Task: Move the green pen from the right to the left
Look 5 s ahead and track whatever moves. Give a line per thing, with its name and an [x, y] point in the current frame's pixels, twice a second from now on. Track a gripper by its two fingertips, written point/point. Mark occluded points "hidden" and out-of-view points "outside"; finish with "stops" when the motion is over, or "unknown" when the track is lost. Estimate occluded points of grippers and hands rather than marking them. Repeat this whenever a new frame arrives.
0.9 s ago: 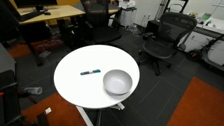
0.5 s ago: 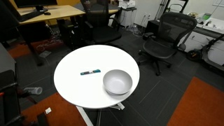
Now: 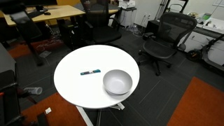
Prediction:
gripper: [37, 34]/[32, 27] [66, 48]/[57, 39] [75, 56]/[69, 46] [79, 61]/[75, 51] [81, 65]/[78, 56] [84, 69]/[82, 60] [89, 72]/[87, 63] [93, 74]/[91, 65] [94, 76]/[93, 67] [95, 75]/[94, 71] [95, 73]/[95, 71]

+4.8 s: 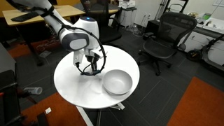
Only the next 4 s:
green marker pen: [91, 73] [92, 67] [92, 58] [93, 56] [94, 57] stops
gripper: [95, 74]/[95, 72] [97, 69]/[96, 67] [97, 59]/[96, 58] [97, 53]/[96, 51] [99, 56]/[99, 54] [100, 55]/[100, 51] [104, 46]/[101, 40] [102, 39]/[96, 35] [95, 36]/[85, 30]

